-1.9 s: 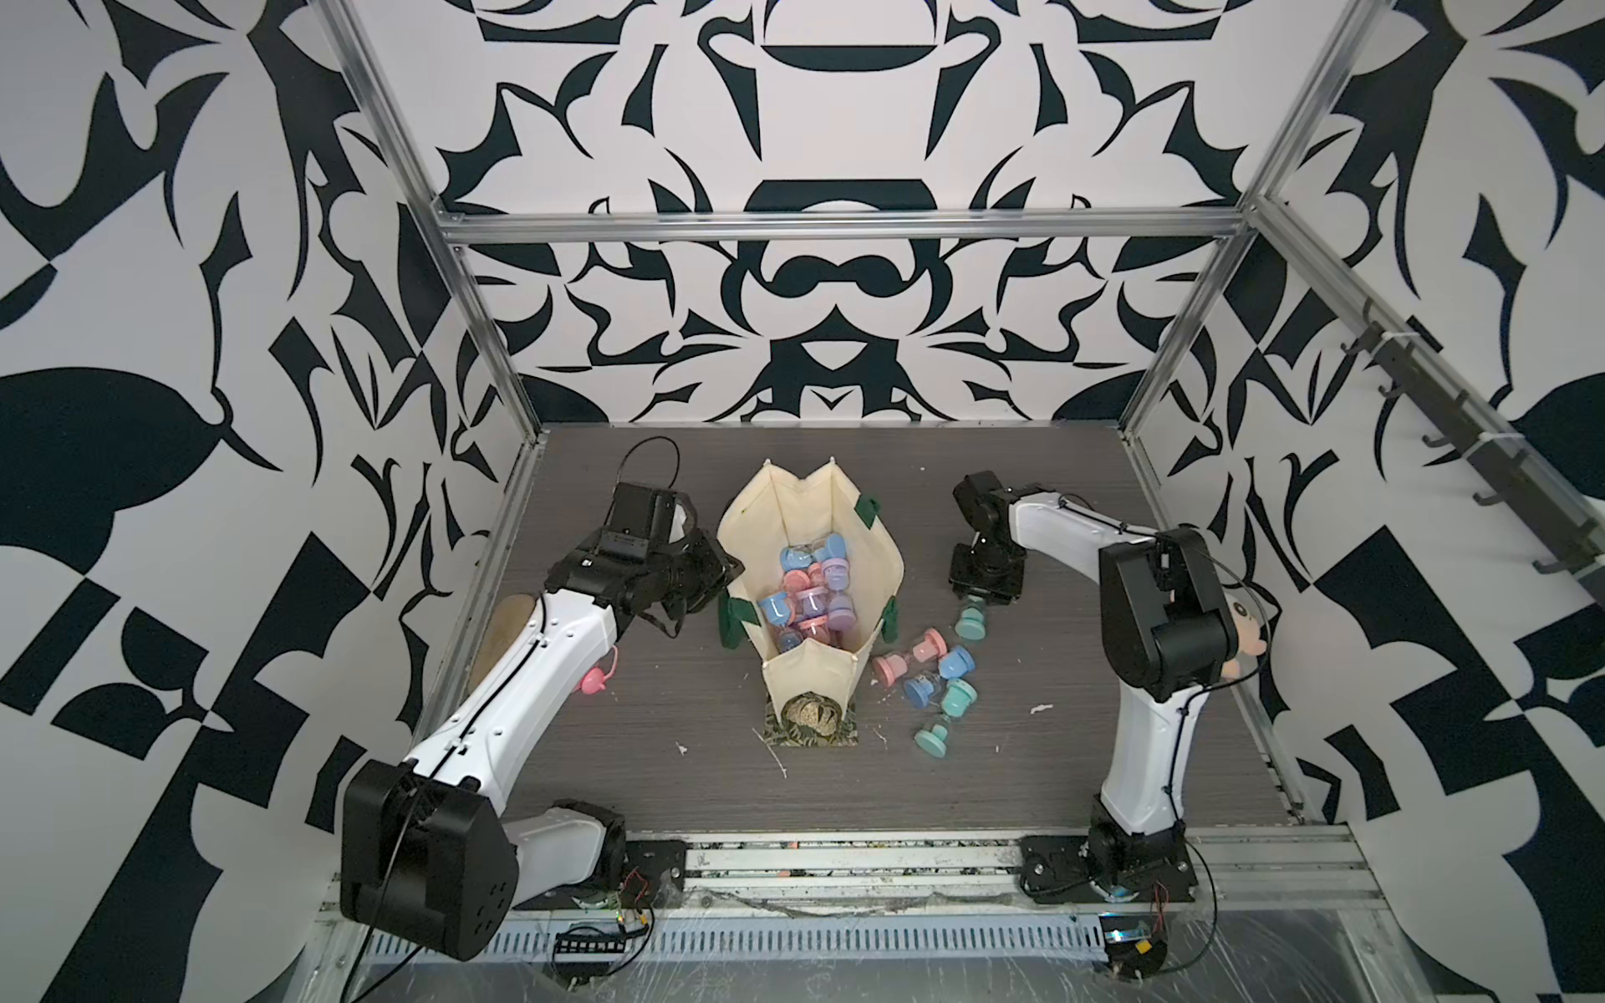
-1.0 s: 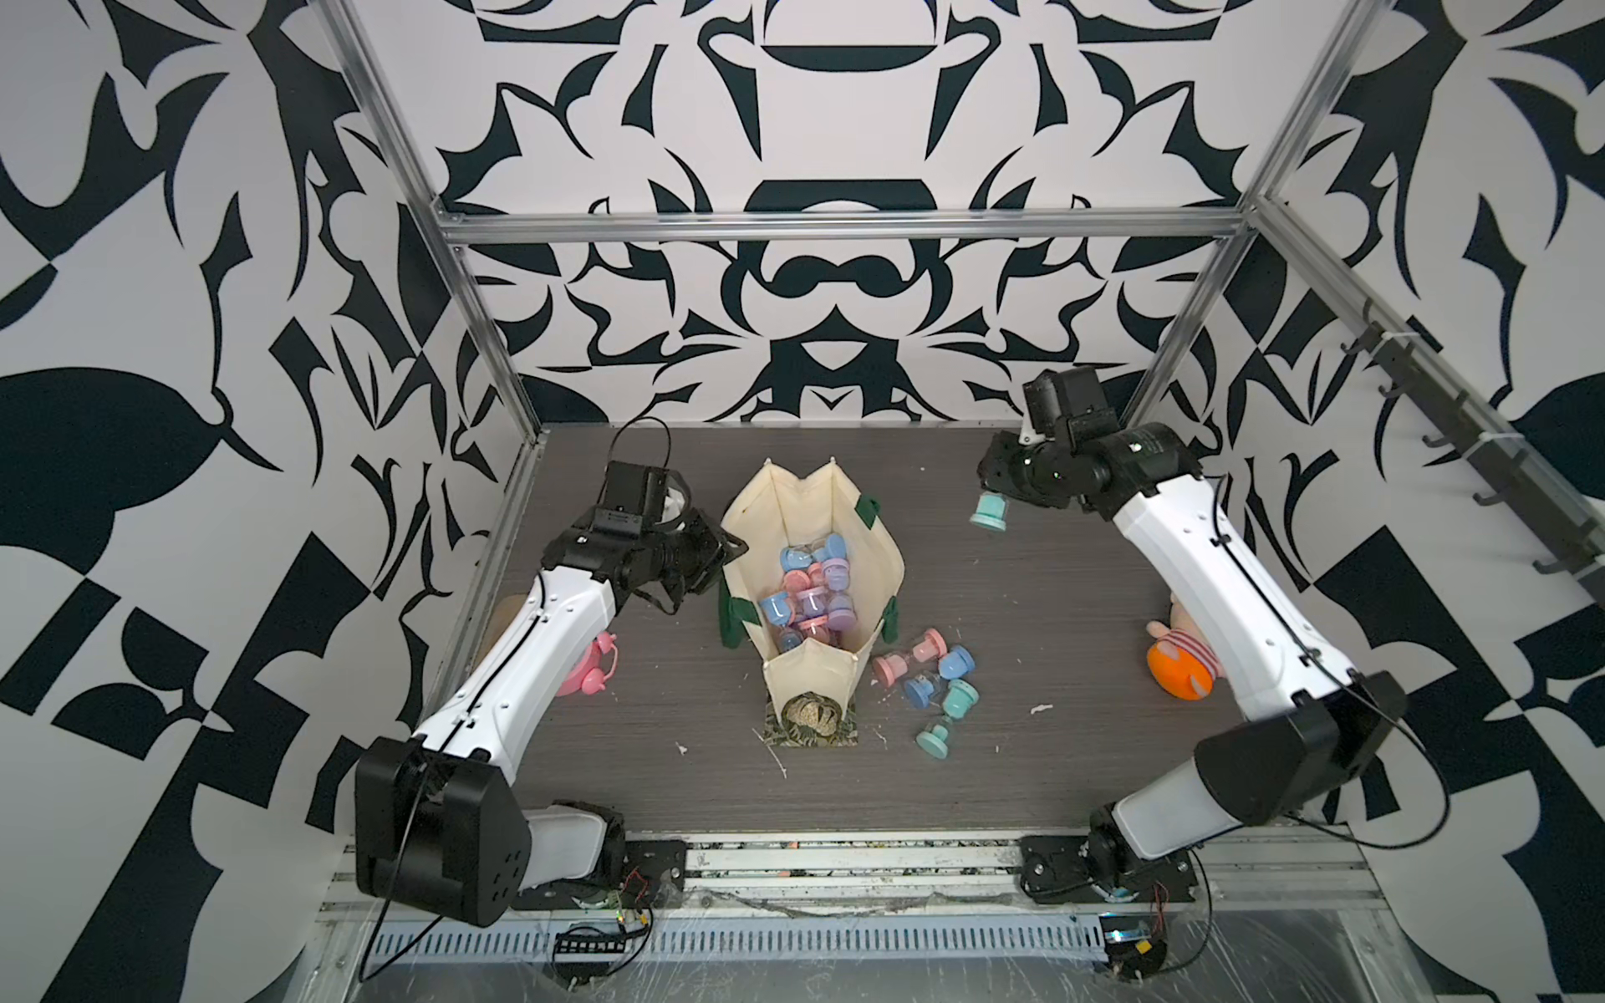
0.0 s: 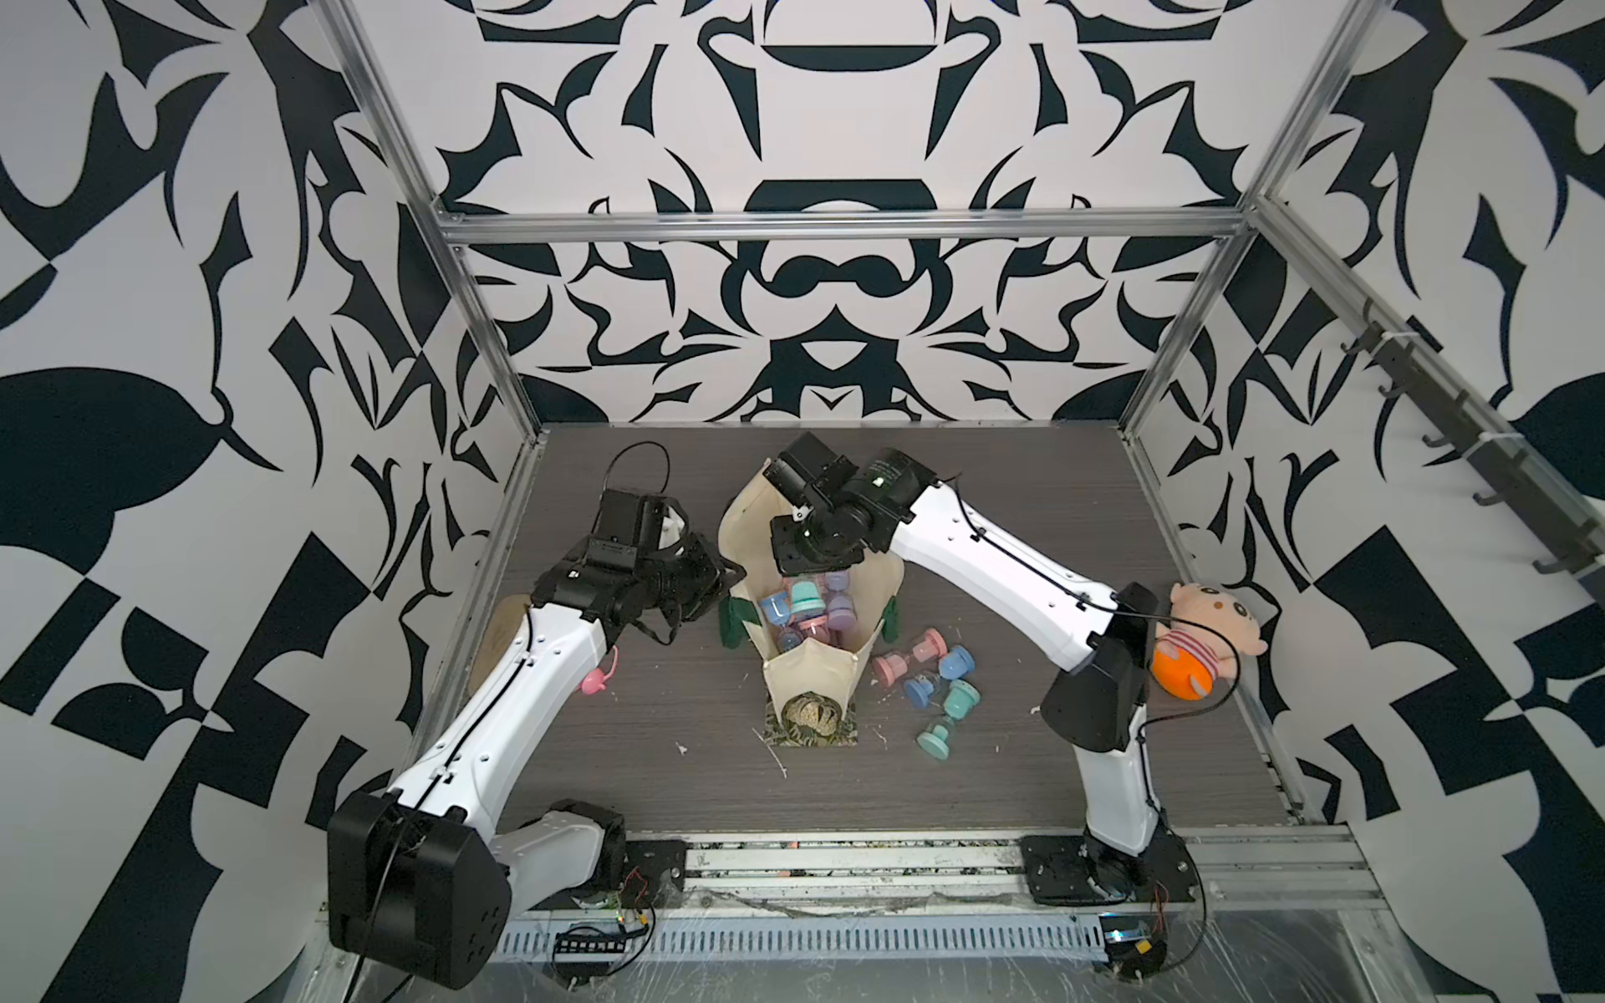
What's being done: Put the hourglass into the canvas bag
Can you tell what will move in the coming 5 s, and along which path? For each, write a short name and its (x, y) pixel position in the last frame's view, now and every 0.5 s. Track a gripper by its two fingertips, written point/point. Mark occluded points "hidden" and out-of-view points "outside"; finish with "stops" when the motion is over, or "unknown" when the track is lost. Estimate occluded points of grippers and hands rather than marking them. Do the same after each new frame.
teal hourglass: (805, 582) (787, 619) stops
teal hourglass: (946, 720) (946, 720) (946, 720) (946, 720) (946, 720) (946, 720) (946, 720) (947, 721) (959, 727) (969, 721) (978, 675)
right gripper: (787, 569)/(820, 569) (772, 614)/(800, 614) (760, 614)/(800, 614) (791, 579)/(835, 582) (919, 587)/(954, 603) (961, 670)/(996, 690) (948, 687)/(985, 707) (939, 703)/(976, 722) (946, 710)/(979, 720) (957, 705)/(989, 716) (967, 653)/(995, 668)

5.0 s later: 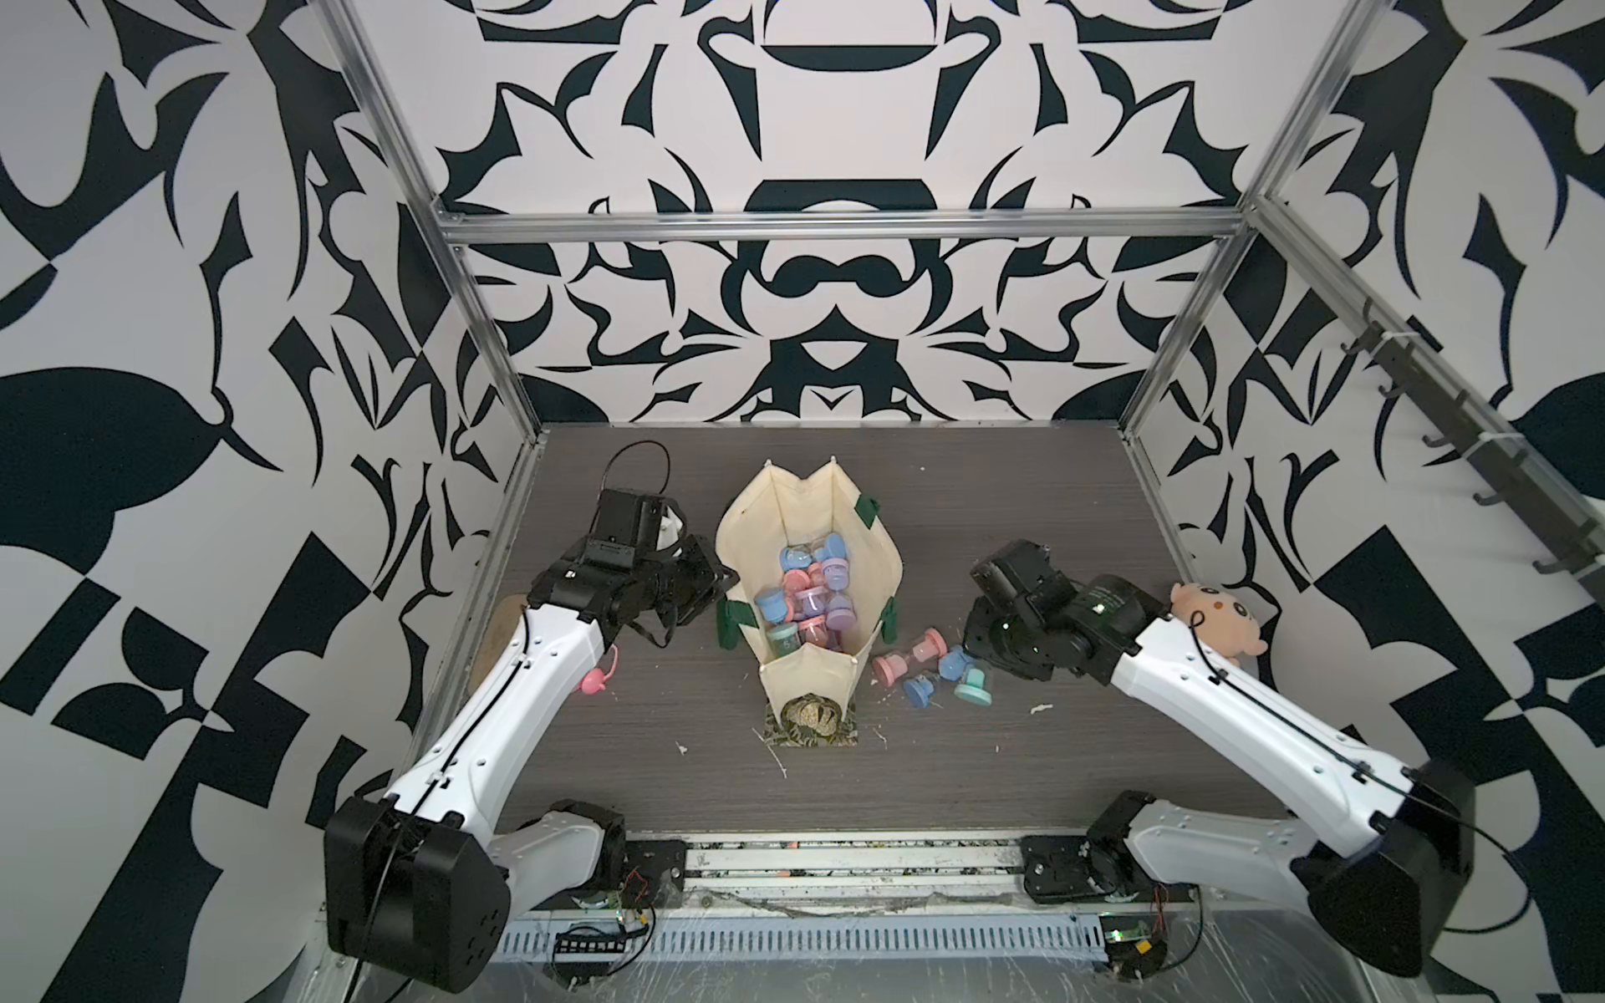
teal hourglass: (978, 672) (964, 604) (898, 563) (837, 577) (832, 595) (834, 618) stops
right gripper: (968, 649)/(996, 664) (953, 582)/(981, 596) (886, 548)/(916, 553) (821, 565)/(849, 565) (816, 589)/(844, 589) (817, 621)/(847, 621) (814, 638)/(854, 638) (833, 610)/(872, 613) (869, 596)/(905, 604) (950, 622)/(981, 642) (937, 639)/(963, 661)

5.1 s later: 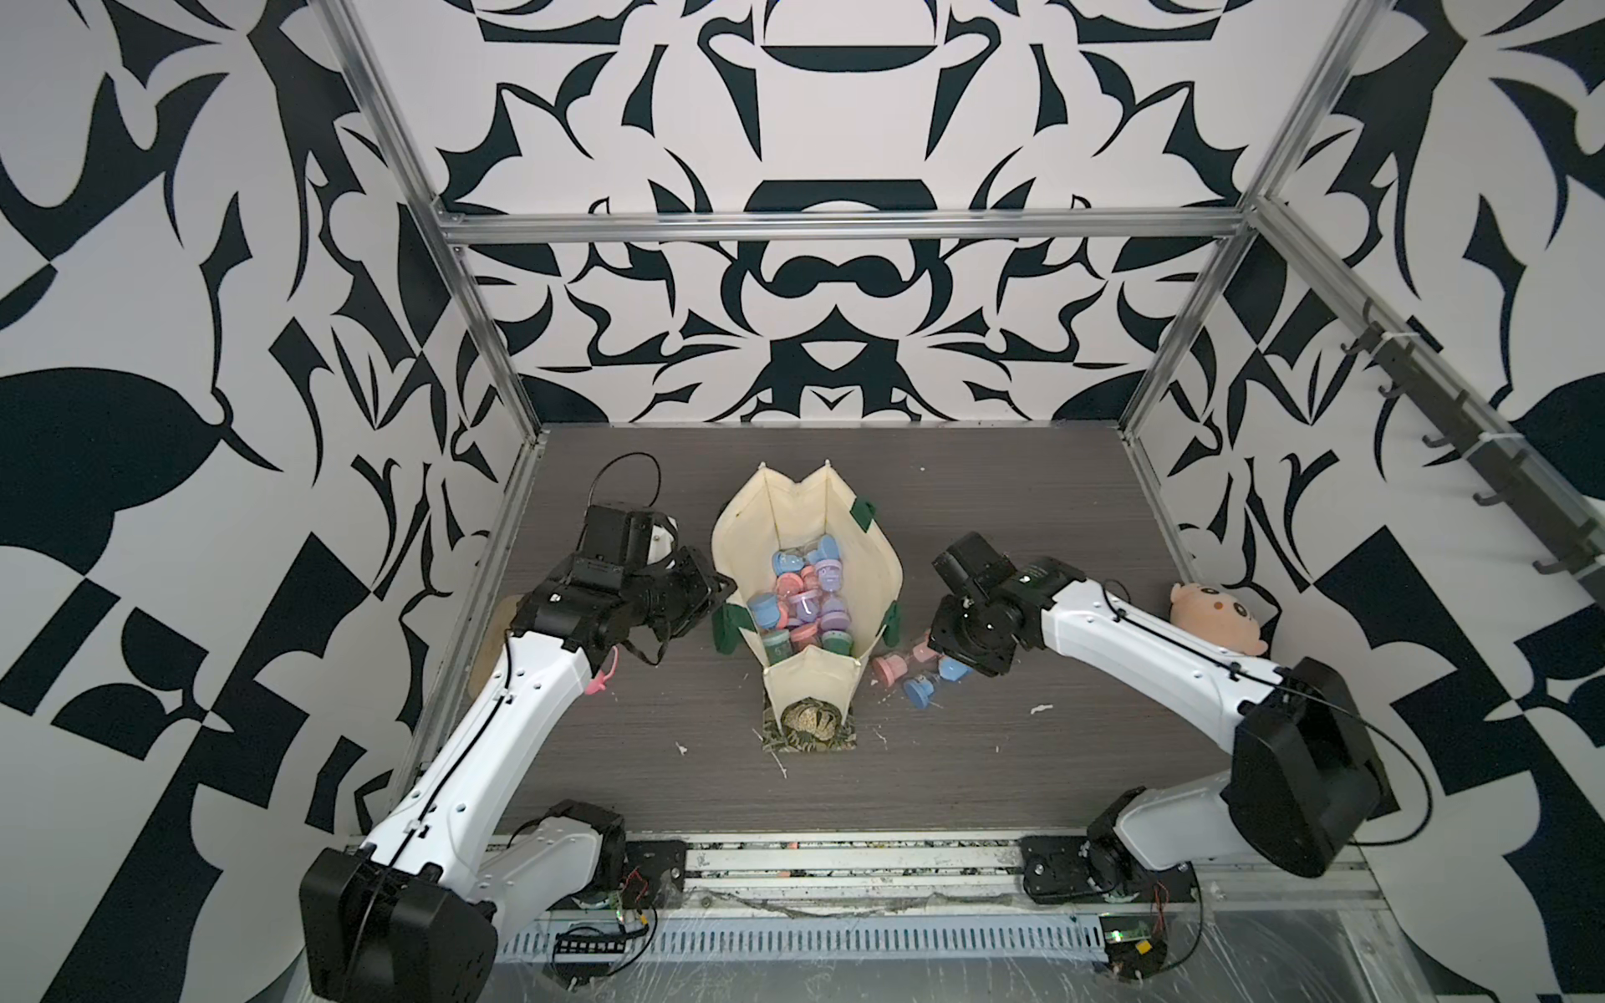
pink hourglass: (908, 657) (908, 657) (908, 655) (908, 649) (910, 647) (927, 626) (946, 602) (973, 592) (954, 567) (890, 567) (818, 582)
right gripper: (930, 642)/(955, 664) (910, 639)/(935, 664) (902, 635)/(930, 656) (900, 632)/(928, 647) (903, 629)/(928, 644) (919, 607)/(945, 622) (938, 582)/(966, 597) (966, 572)/(993, 587) (946, 547)/(973, 559) (878, 554)/(905, 559) (802, 572)/(833, 572)

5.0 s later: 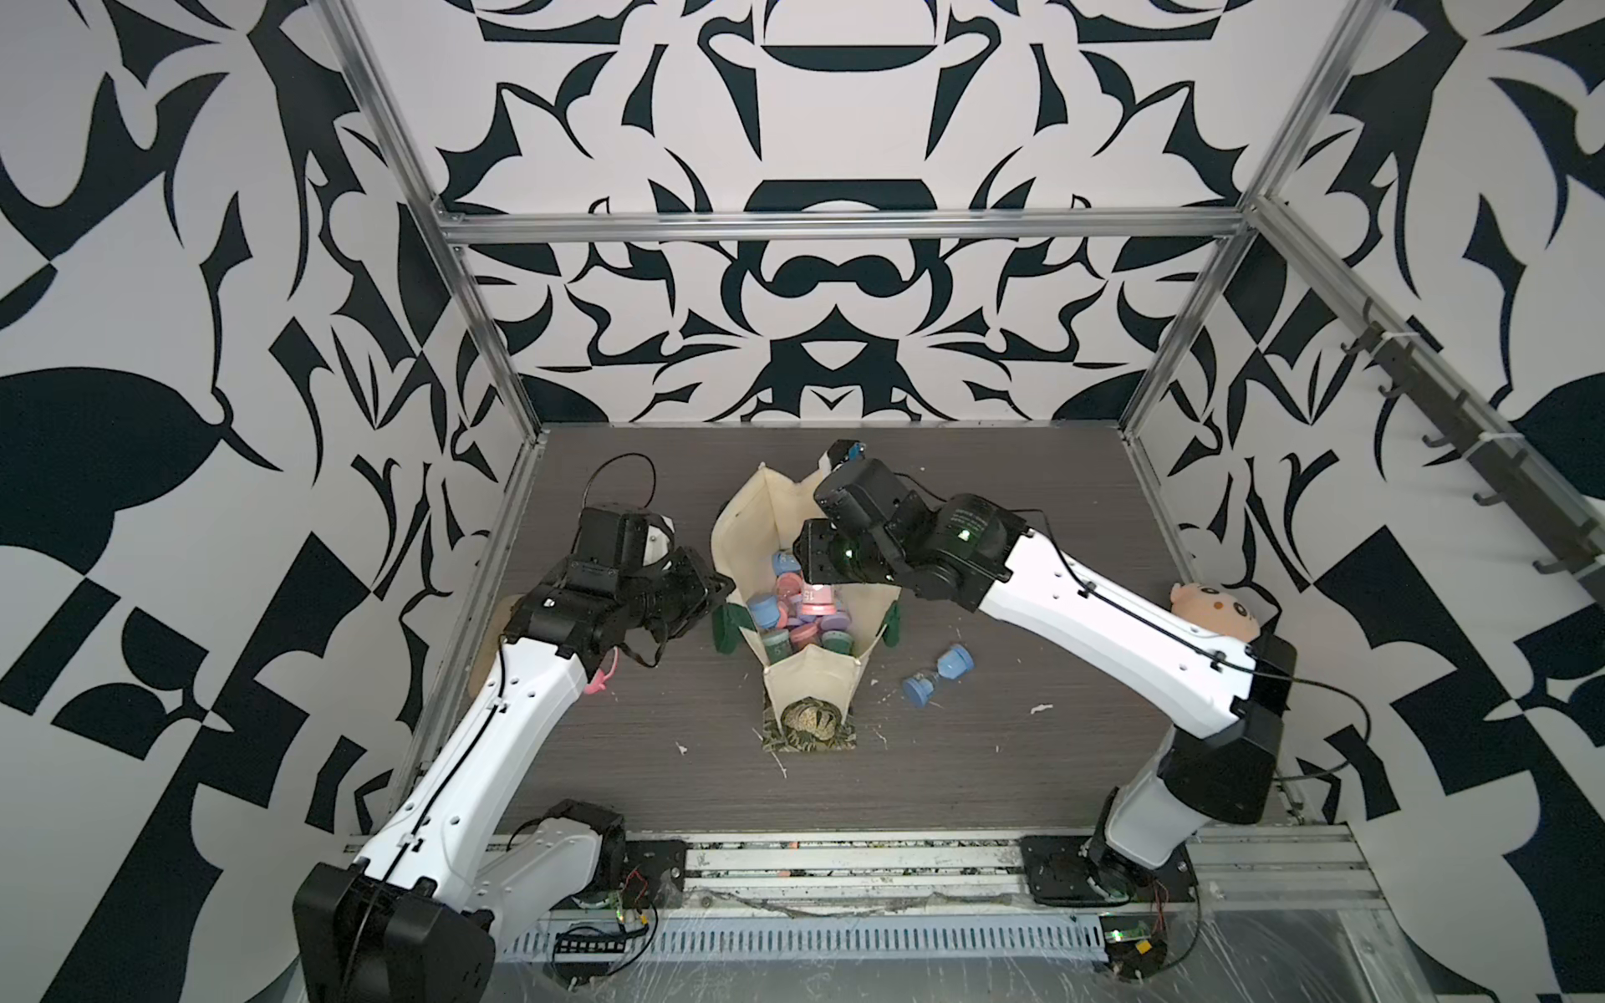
pink hourglass: (818, 582) (798, 604) (798, 626) stops
right gripper: (802, 572)/(833, 572) (782, 594)/(812, 594) (780, 625)/(811, 625) (776, 630)/(813, 630) (776, 609)/(820, 609) (871, 594)/(908, 605) (942, 621)/(973, 642) (938, 650)/(968, 673) stops

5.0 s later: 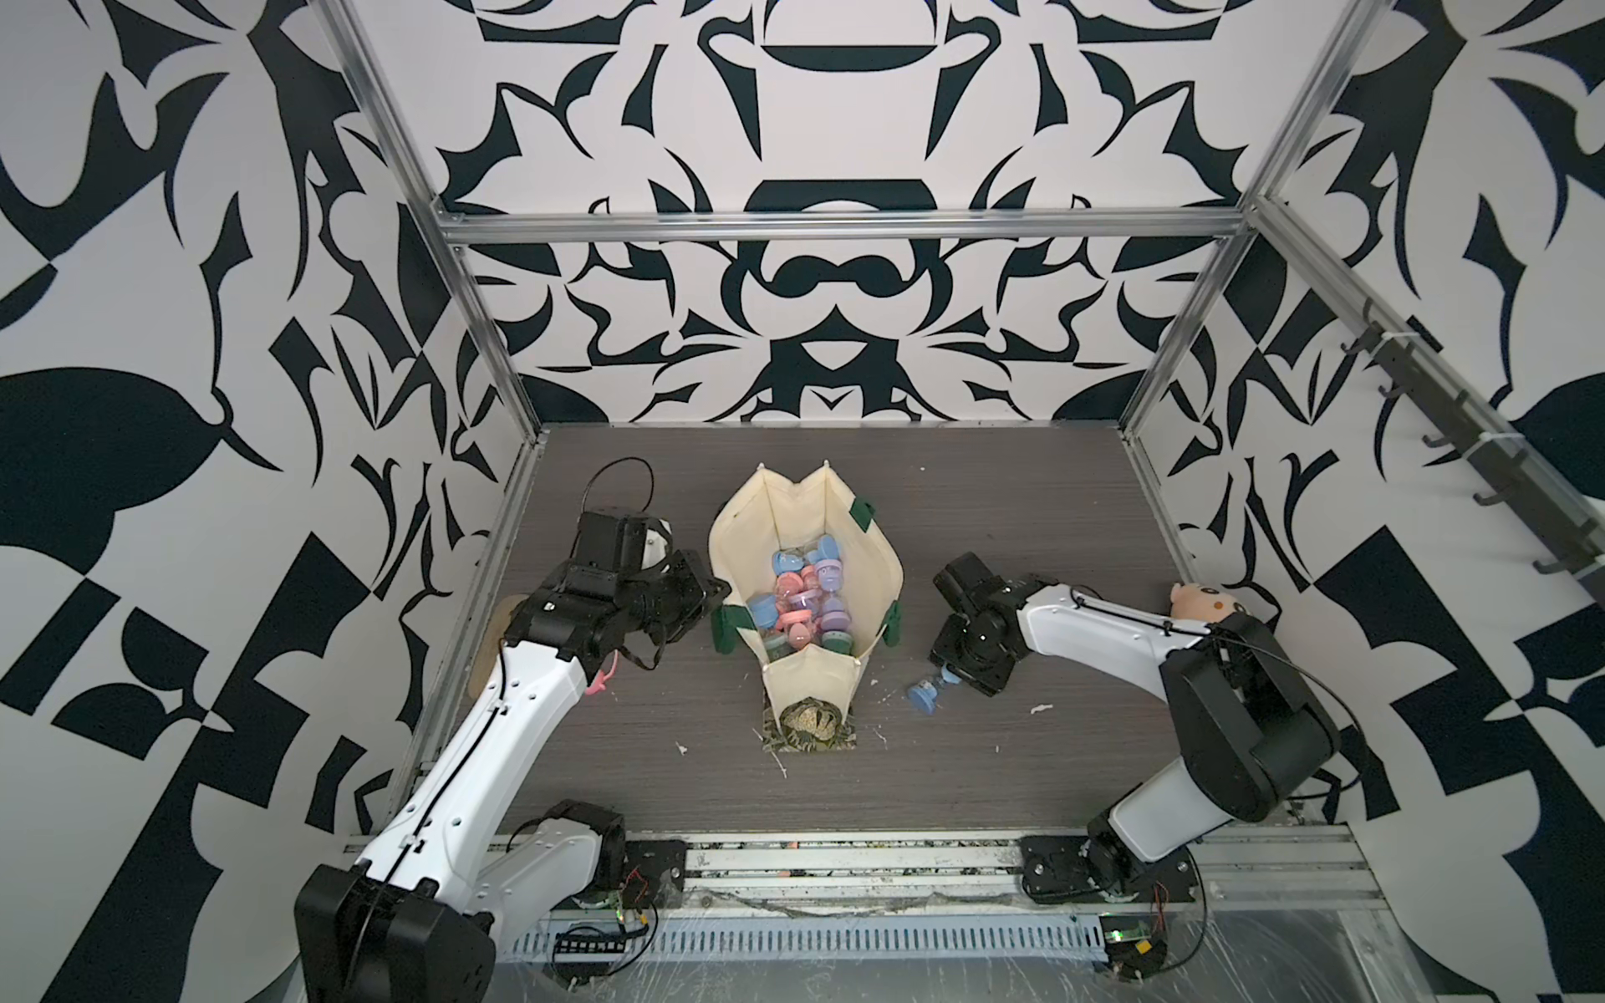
blue hourglass: (940, 682) (940, 687) (961, 693) (980, 673) (985, 643) (905, 603) (853, 589) (831, 588) (827, 593) (825, 604) (825, 608)
right gripper: (935, 662)/(963, 682) (938, 664)/(966, 682) (956, 665)/(984, 682) (976, 643)/(1004, 660) (978, 613)/(1005, 628) (892, 579)/(922, 584) (838, 568)/(868, 568) (814, 570)/(844, 567) (807, 579)/(837, 573) (802, 592)/(832, 584) (800, 600)/(830, 591)

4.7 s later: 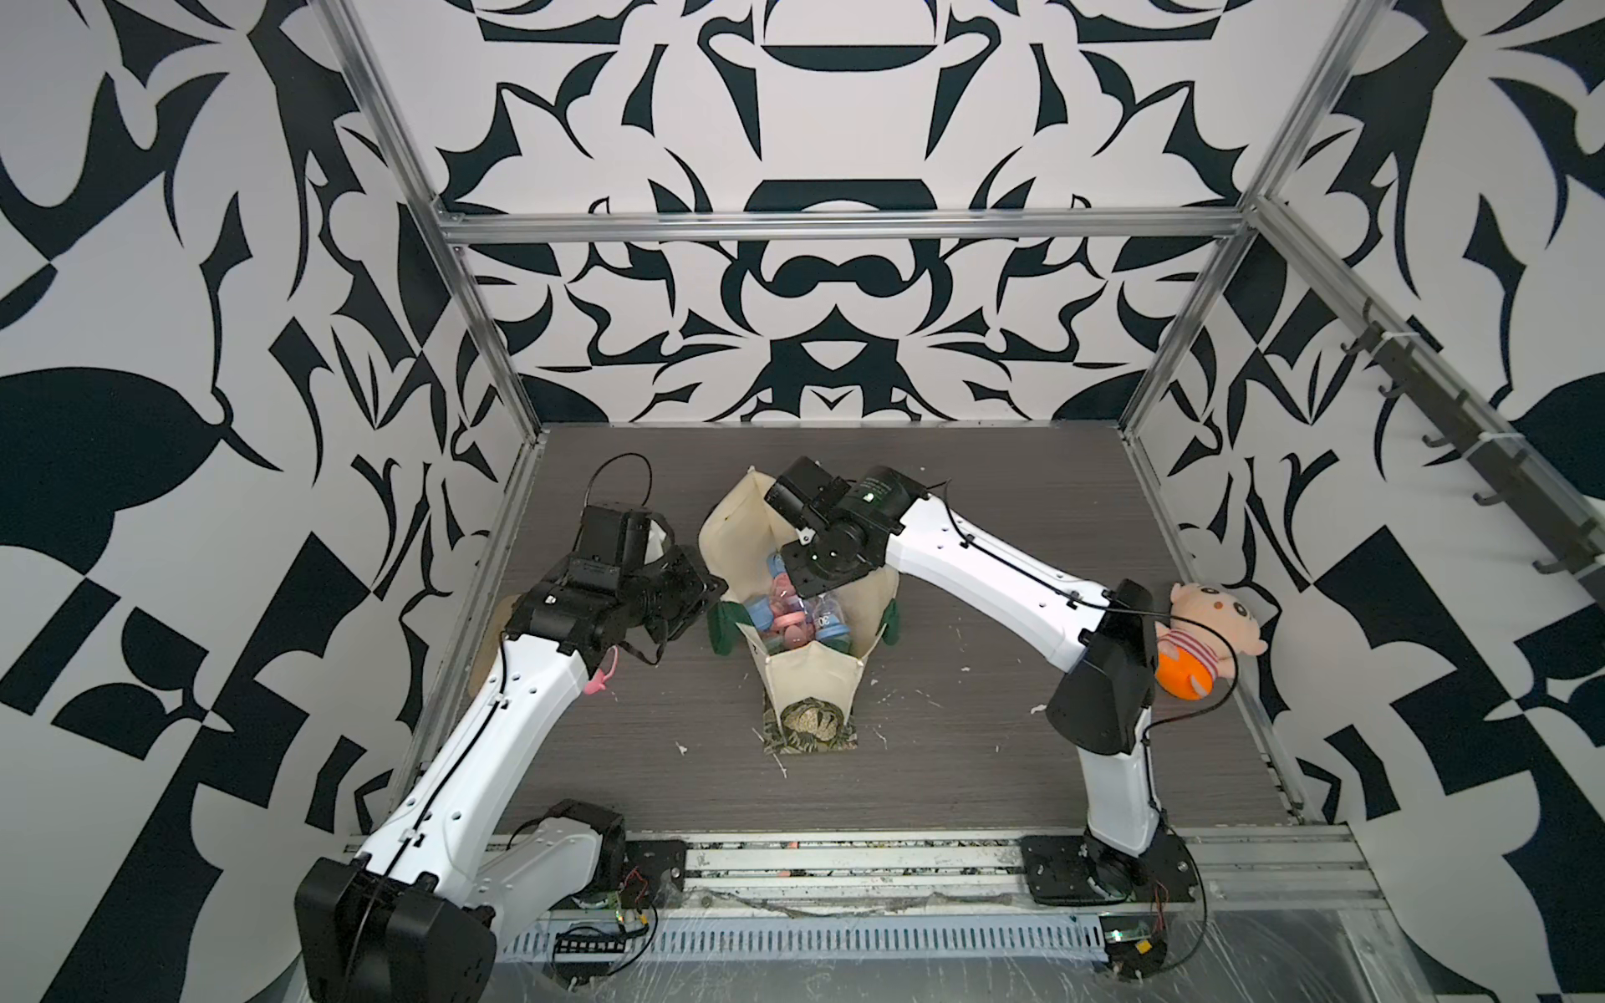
left gripper: (725, 582)/(725, 592) (727, 577)/(727, 587) (732, 572)/(732, 582) (735, 569)/(735, 579) (732, 572)/(732, 582) (732, 572)/(732, 582) (713, 538)/(720, 553) (632, 527)/(659, 569) (619, 542)/(645, 549) (619, 564)/(639, 589) (625, 568)/(641, 600)
right gripper: (800, 592)/(830, 584) (800, 607)/(830, 597) (802, 624)/(833, 614) (802, 624)/(835, 614) (795, 624)/(838, 612) (835, 599)/(873, 592) (962, 606)/(995, 615) (1023, 614)/(1053, 624) (1068, 597)/(1098, 597) (1029, 589)/(1038, 612) (1016, 583)/(1017, 613)

